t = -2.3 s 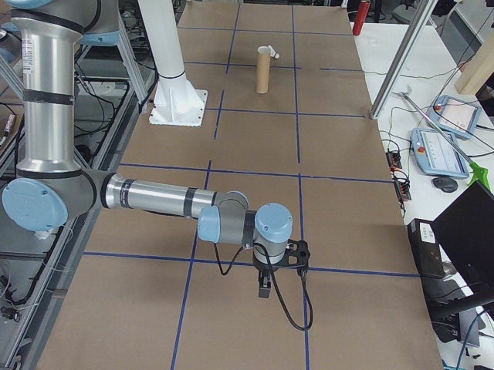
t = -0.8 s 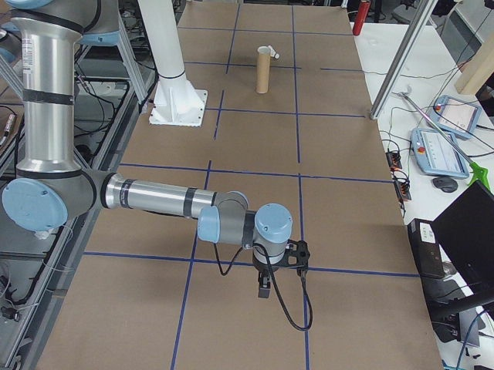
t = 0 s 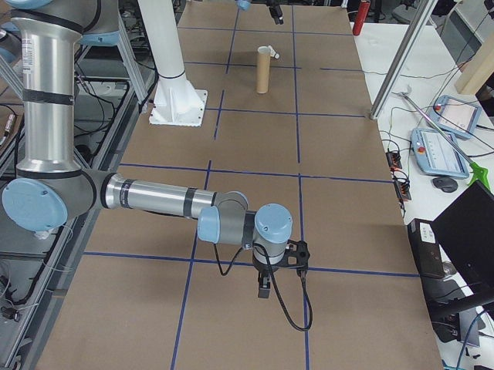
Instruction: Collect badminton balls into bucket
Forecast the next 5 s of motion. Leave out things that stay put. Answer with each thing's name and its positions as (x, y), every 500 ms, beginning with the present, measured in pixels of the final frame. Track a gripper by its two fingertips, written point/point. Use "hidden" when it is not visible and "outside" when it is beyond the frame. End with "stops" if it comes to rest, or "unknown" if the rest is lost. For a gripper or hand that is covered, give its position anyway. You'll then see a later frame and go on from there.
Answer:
white shuttlecock: (272, 52) (272, 52) (272, 52) (272, 52) (270, 51) (266, 47) (264, 44) (263, 40) (263, 36) (263, 31) (268, 25)
right gripper: (277, 24)/(282, 23) (269, 37)/(278, 35) (264, 47)/(274, 44) (265, 47)/(270, 46) (265, 45)/(268, 44) (263, 41)/(266, 40) (262, 37)/(264, 37) (261, 34)/(264, 33) (261, 30)/(263, 30) (261, 26)/(264, 26) (266, 21)/(269, 20)

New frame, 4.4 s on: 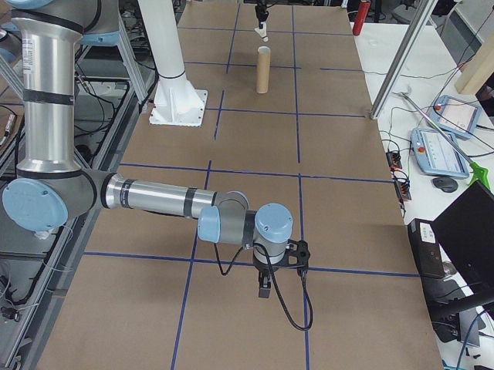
white shuttlecock: (262, 32) (267, 26) (270, 24) (268, 31) (266, 37) (265, 40) (264, 44) (264, 48) stops
right gripper: (260, 28)/(262, 27) (265, 22)/(267, 22) (268, 21)/(270, 20) (267, 28)/(269, 27) (266, 34)/(268, 33) (265, 39)/(267, 36) (265, 38)/(268, 39) (265, 35)/(271, 42) (267, 31)/(274, 43) (282, 16)/(284, 26) outside

